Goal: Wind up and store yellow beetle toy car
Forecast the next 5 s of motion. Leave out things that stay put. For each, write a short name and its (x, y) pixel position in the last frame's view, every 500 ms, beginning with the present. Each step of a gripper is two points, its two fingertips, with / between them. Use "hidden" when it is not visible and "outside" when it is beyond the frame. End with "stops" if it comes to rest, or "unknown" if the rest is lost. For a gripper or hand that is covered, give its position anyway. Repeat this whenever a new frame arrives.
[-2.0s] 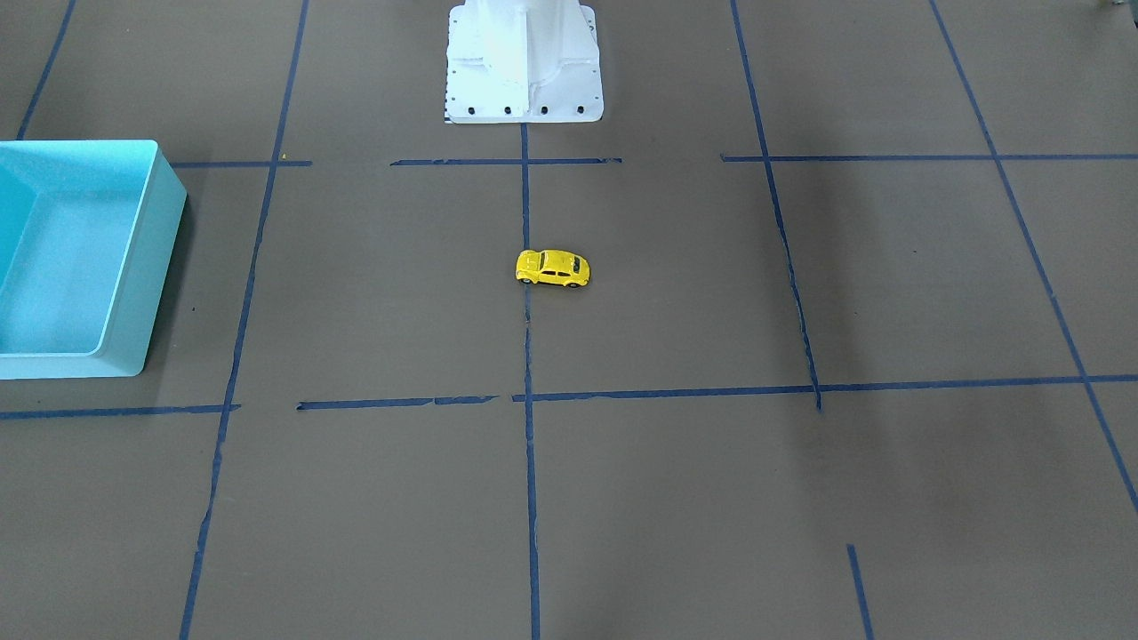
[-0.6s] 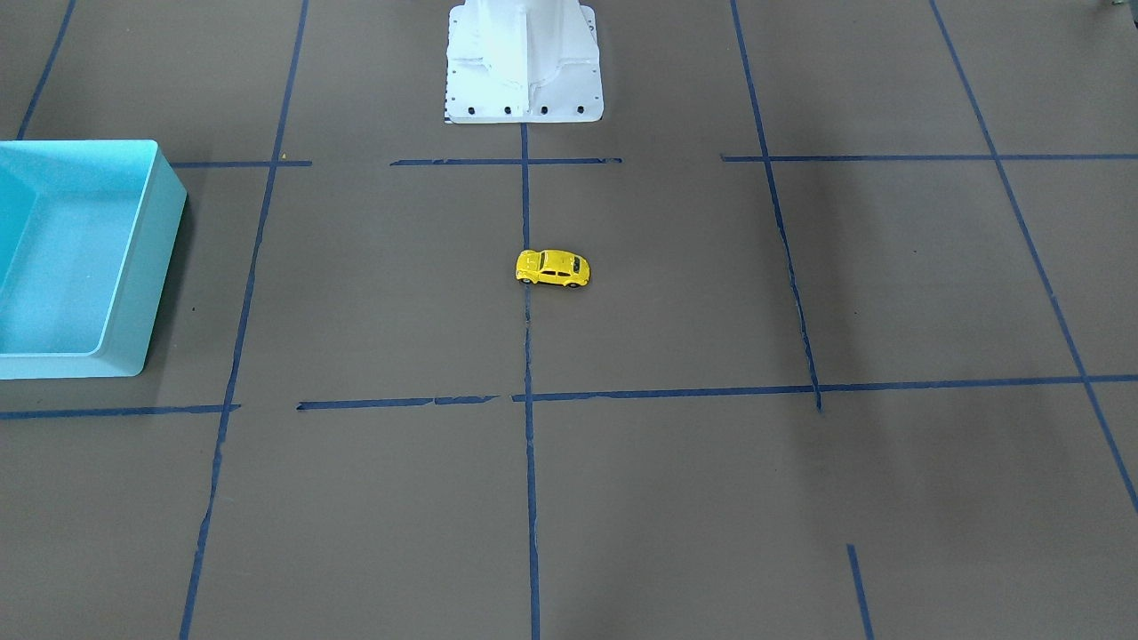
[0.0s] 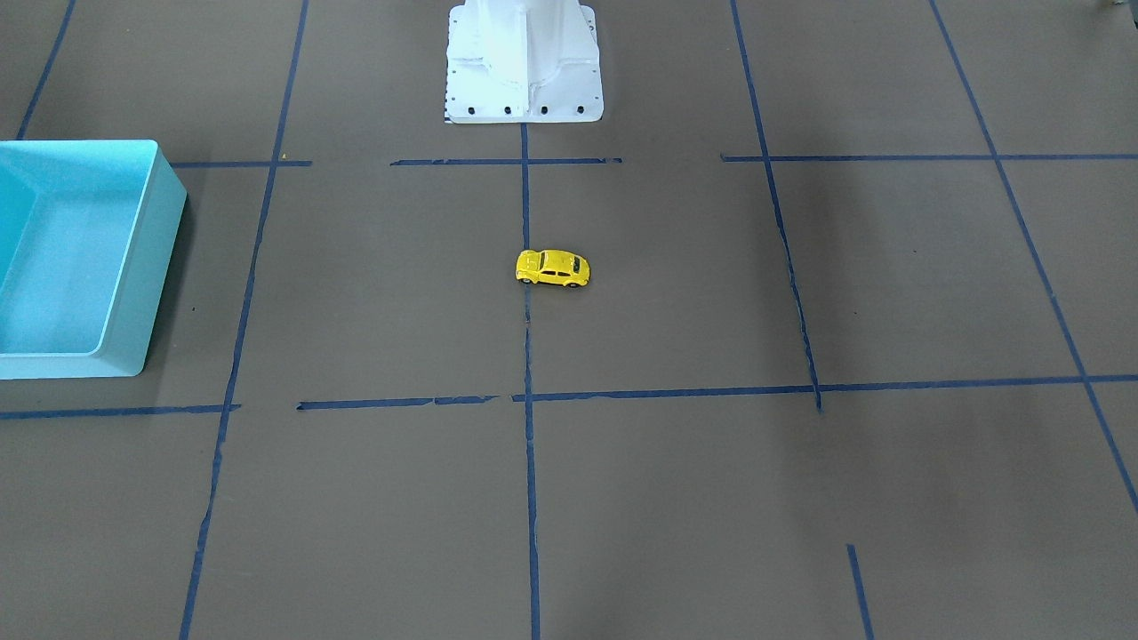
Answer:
robot's left gripper: outside outside (1123, 211)/(1038, 183) (943, 246)/(891, 190) (705, 218)/(702, 163) (624, 230)/(630, 177) (576, 254)/(583, 201) (549, 259)/(557, 209) (540, 276)/(549, 226) (541, 281)/(549, 232) (543, 288)/(551, 239)

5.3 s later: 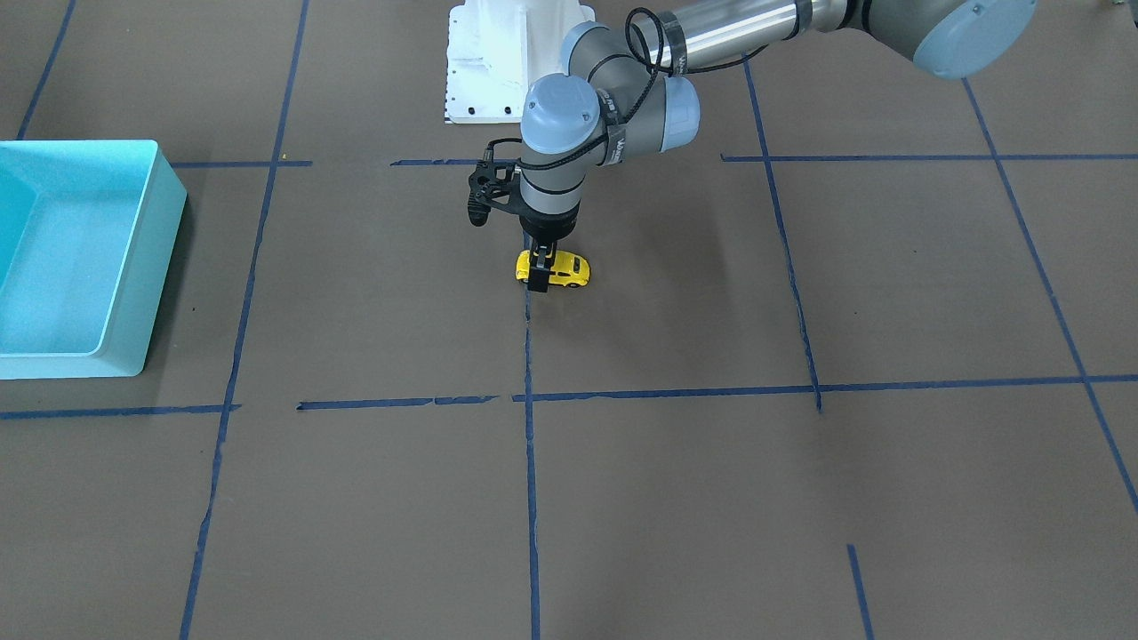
robot's left gripper: (538, 288)/(547, 240) (539, 284)/(546, 243) (540, 276)/(544, 252) (542, 278)/(546, 254) (544, 285)/(547, 261) (546, 290)/(549, 266) (544, 287)/(547, 263) (537, 283)/(541, 259) (539, 285)/(543, 260) stops

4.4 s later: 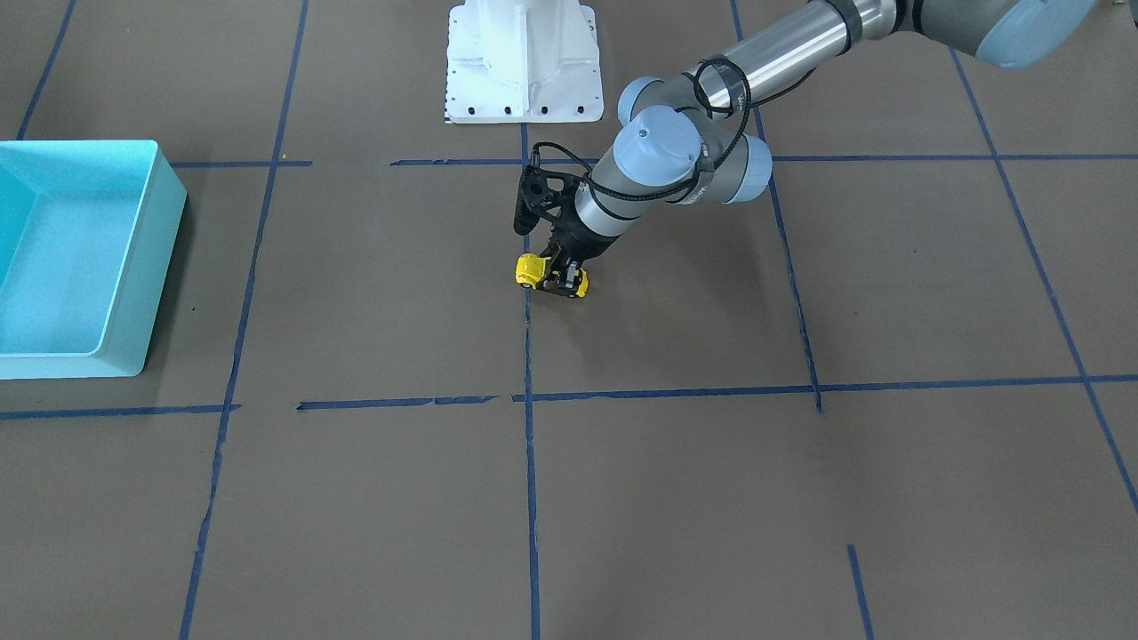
yellow beetle toy car: (551, 276) (564, 279) (577, 283) (600, 288) (623, 294) (581, 293) (472, 285) (387, 279) (377, 278) (367, 278) (361, 277)
robot's left gripper: (541, 285)/(545, 261) (546, 288)/(549, 263) (567, 294)/(570, 268) (609, 301)/(611, 275) (651, 307)/(652, 279) (679, 322)/(678, 270) (686, 326)/(684, 271) (706, 334)/(702, 277) (756, 351)/(741, 288) (790, 350)/(764, 287) (864, 329)/(816, 273)

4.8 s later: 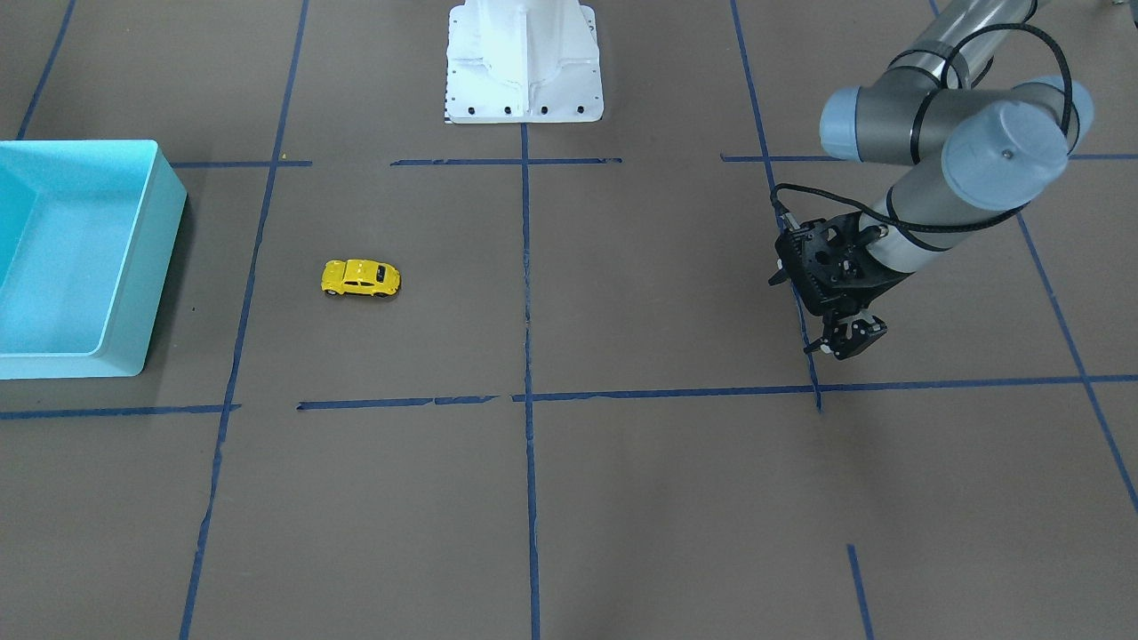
robot's left gripper: (824, 341)/(787, 280) (942, 326)/(870, 282) (1106, 317)/(1012, 299) outside/(1106, 280) outside outside outside outside outside stops
robot's right gripper: outside outside outside outside (19, 236)/outside (199, 240)/(133, 287) (335, 244)/(294, 296) (388, 228)/(361, 277) (383, 239)/(360, 287) (377, 248)/(359, 296) (373, 258)/(360, 295)

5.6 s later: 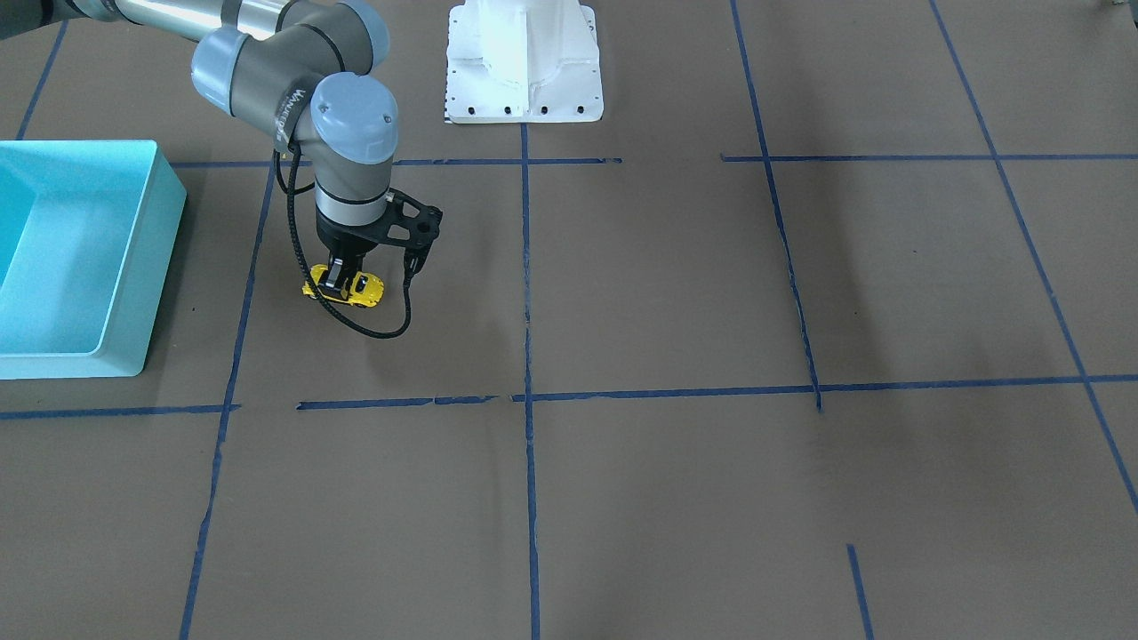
yellow beetle toy car: (343, 284) (277, 265) (212, 245) (158, 234) (105, 224) (69, 218) (53, 218) (70, 235) (88, 252) stops
robot's right gripper: (359, 269)/(348, 293) (306, 242)/(293, 266) (205, 223)/(188, 251) (132, 196)/(114, 224) (105, 193)/(89, 220) (84, 194)/(71, 220) (68, 197)/(56, 221) (68, 204)/(56, 230) (74, 190)/(51, 238) (65, 183)/(36, 234) outside

